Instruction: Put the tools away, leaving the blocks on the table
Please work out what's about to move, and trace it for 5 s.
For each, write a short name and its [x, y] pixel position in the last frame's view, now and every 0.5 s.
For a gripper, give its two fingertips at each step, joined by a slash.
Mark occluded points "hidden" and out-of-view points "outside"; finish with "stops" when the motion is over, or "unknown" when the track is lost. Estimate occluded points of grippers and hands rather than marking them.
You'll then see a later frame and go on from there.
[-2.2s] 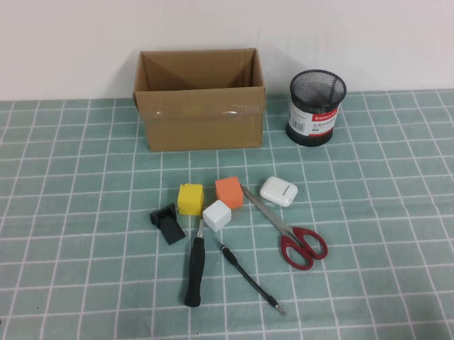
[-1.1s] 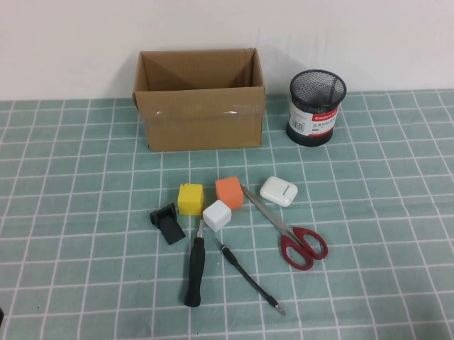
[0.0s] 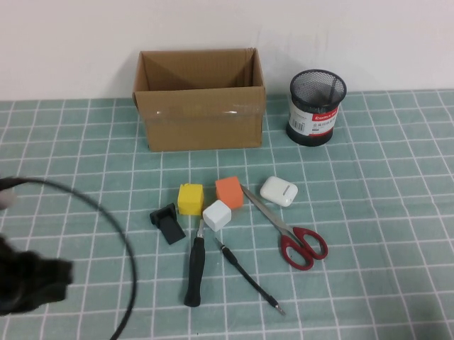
black-handled screwdriver: [196, 265] [196, 265] [196, 265] [196, 265] [197, 264] [202, 240] [240, 161] [321, 52] [319, 57] [315, 70] [309, 90]
white cube: [217, 215] [217, 215] [217, 215] [217, 215] [222, 215] [229, 216] stops
robot's left gripper: [59, 291]/[59, 291] [171, 276]/[171, 276] [207, 258]/[222, 264] [187, 253]/[208, 261] [192, 259]/[211, 266] [193, 250]/[205, 255] [243, 153]/[256, 160] [324, 54]/[336, 59] [331, 43]/[342, 46] [319, 62]/[332, 67] [314, 58]/[341, 68]

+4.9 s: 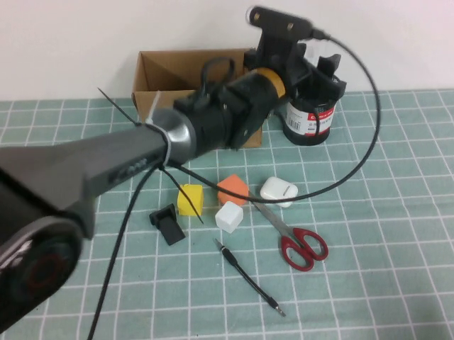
robot's left gripper: [313, 51]/[341, 60] [297, 81]/[298, 81] [180, 149]/[181, 149] [139, 174]/[139, 175] [136, 175]/[136, 175] outside outside outside stops

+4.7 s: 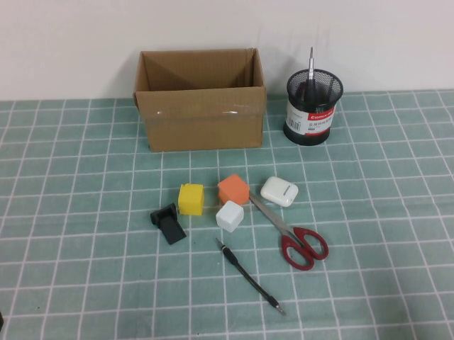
thin black flexible bit driver: [250, 277] [250, 277] [250, 277] [250, 277] [250, 277] [250, 277] [266, 241] [318, 127] [341, 53] [327, 67] [317, 88]
robot's right gripper: outside outside [328, 238]/[328, 238] [224, 238]/[239, 228] [220, 245]/[235, 234] [226, 250]/[241, 240] [240, 239]/[243, 237] [351, 71]/[355, 70] [376, 5]/[379, 4] [345, 37]/[348, 36] [333, 50]/[353, 47]

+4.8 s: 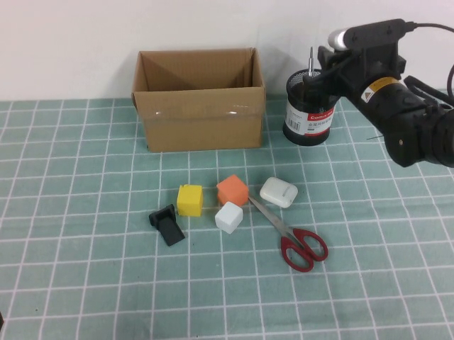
red-handled scissors: [289, 233] [289, 233] [289, 233] [289, 233] [289, 233] [292, 228] [281, 149] [228, 65] [213, 55] [212, 60] [213, 60]
robot's right gripper: [337, 46]/[350, 43] [355, 34]/[374, 30] [339, 183]/[346, 180] [293, 217]/[306, 208] [276, 219]/[290, 208] [279, 222]/[289, 213] [292, 168]/[295, 165] [233, 11]/[236, 7] [217, 35]/[220, 31] stops

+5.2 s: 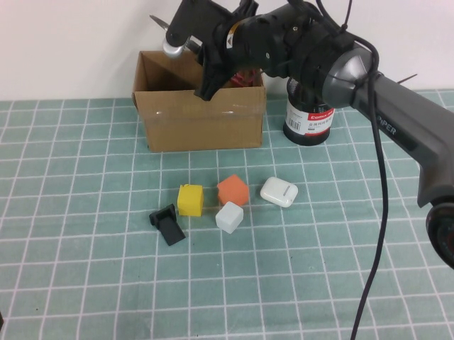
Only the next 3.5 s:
robot's right gripper: [219, 37]/[223, 30] [224, 34]/[237, 15] outside outside outside outside outside outside

